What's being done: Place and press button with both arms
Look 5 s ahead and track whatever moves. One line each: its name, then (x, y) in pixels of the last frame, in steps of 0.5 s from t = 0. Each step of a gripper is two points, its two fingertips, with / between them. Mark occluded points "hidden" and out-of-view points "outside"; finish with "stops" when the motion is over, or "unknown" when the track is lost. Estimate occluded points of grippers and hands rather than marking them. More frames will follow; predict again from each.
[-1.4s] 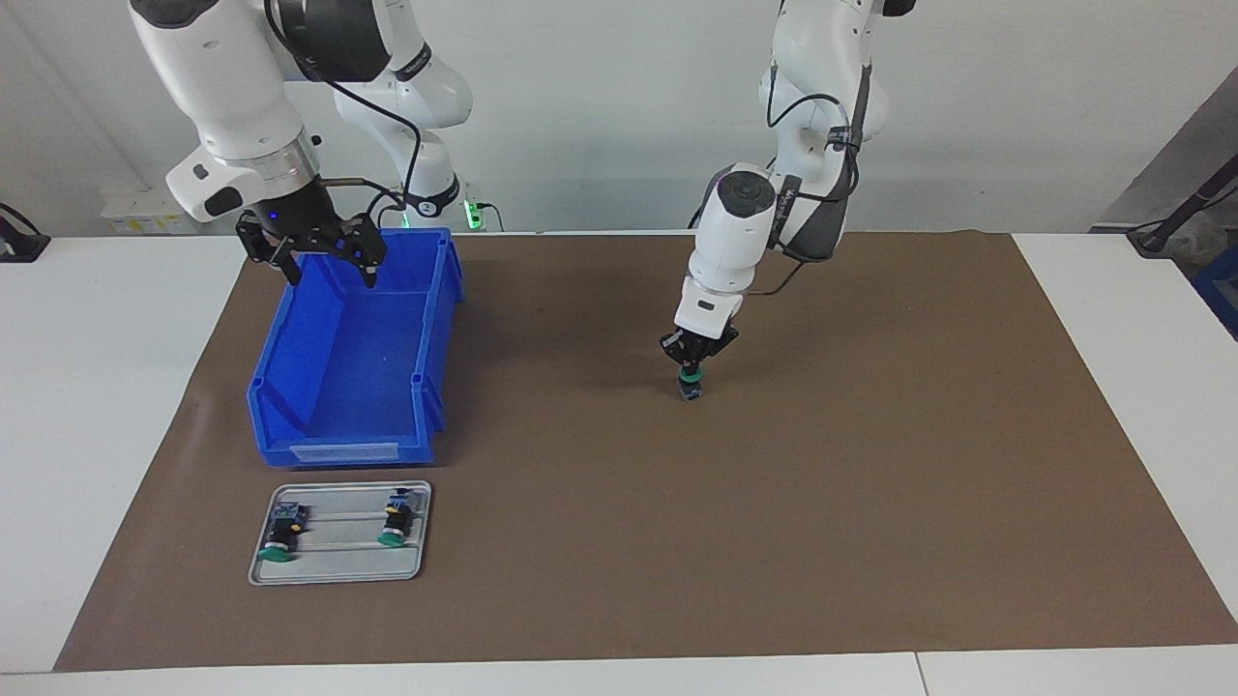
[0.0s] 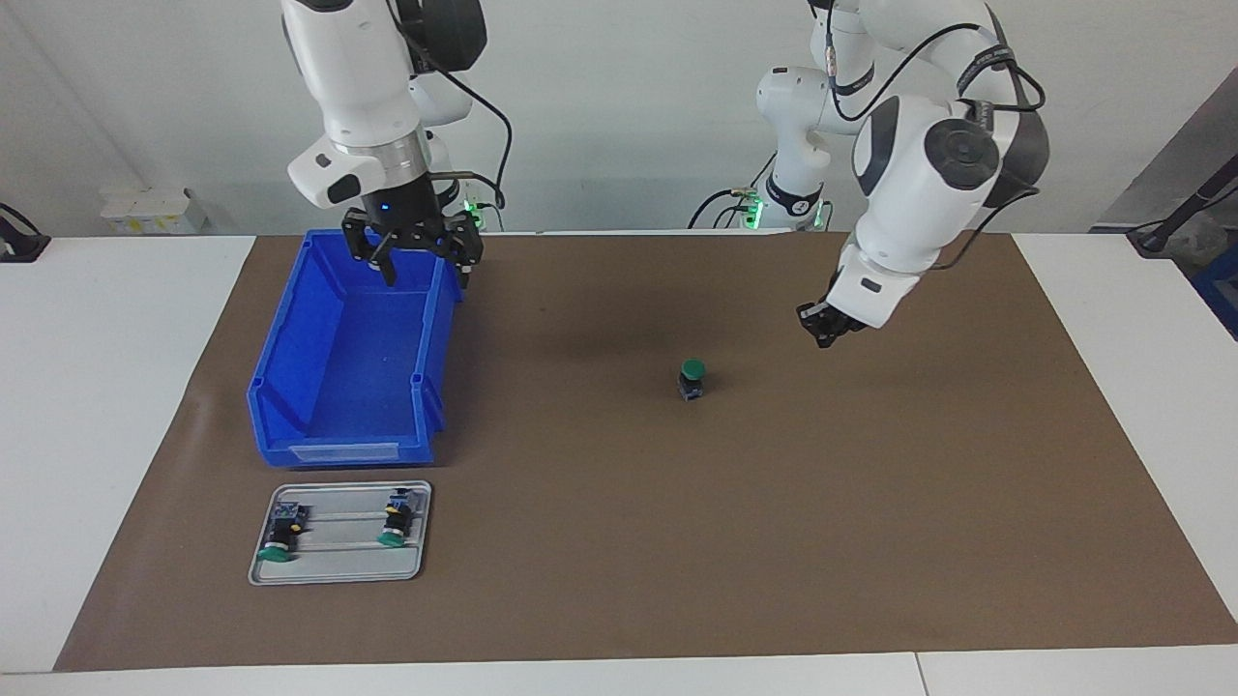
green-capped push button: (691, 379) (691, 379) (691, 379) (691, 379) (691, 379) (691, 379) (670, 380) (625, 381) (580, 382) (466, 394) (386, 405)
robot's left gripper: (861, 335)/(862, 335) (938, 296)/(938, 296) (949, 275)/(949, 275) (950, 284)/(963, 284) (933, 288)/(999, 290) (930, 298)/(996, 302) (929, 295)/(994, 300) (937, 293)/(1002, 297) (960, 287)/(1026, 290) stops
robot's right gripper: (437, 285)/(502, 288) (549, 310)/(607, 316) (609, 338)/(663, 345) (658, 361)/(709, 370) (673, 375)/(721, 383) (664, 381)/(710, 389) (677, 385)/(700, 389) (671, 390)/(692, 393) (585, 392)/(607, 398) (459, 397)/(482, 404) (362, 415)/(387, 419)

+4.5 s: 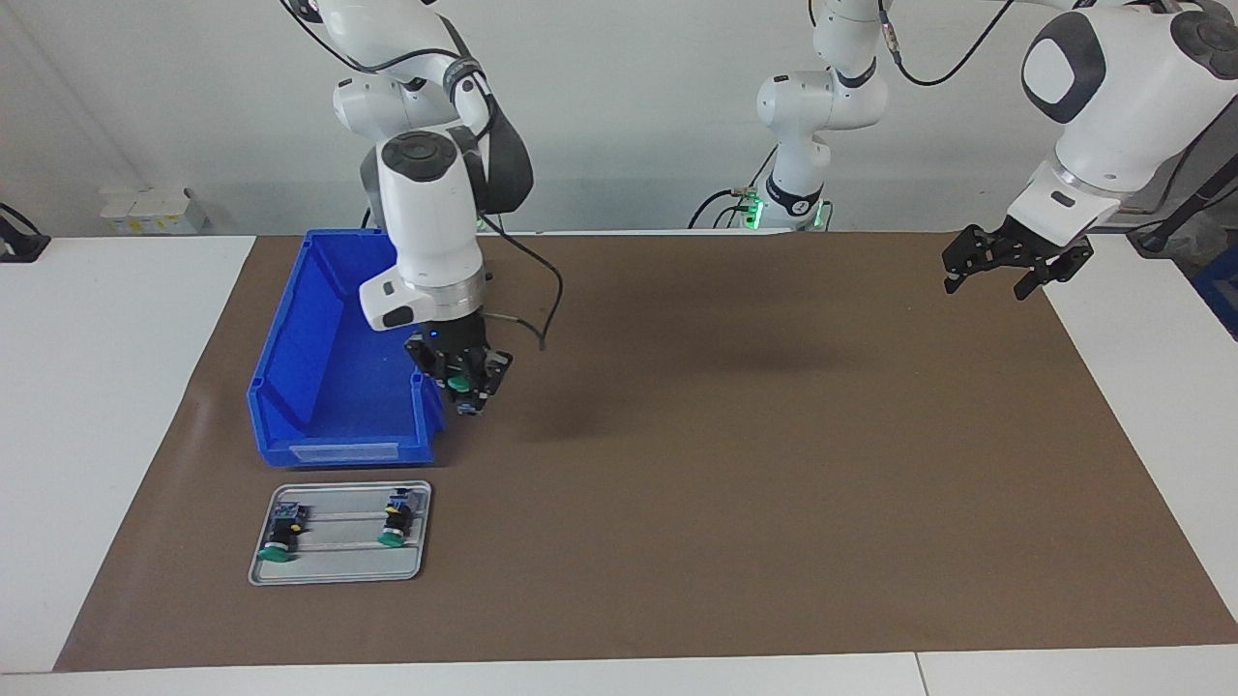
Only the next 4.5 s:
green-capped push button: (462, 394) (384, 406) (359, 406) stops
robot's right gripper: (456, 398)/(479, 404) (361, 415)/(386, 419) (351, 410)/(373, 414) (352, 412)/(373, 415) (356, 409)/(379, 412) (333, 399)/(384, 405) (310, 350)/(367, 358) (277, 301)/(342, 309) (280, 277)/(348, 284) (281, 280)/(352, 283)

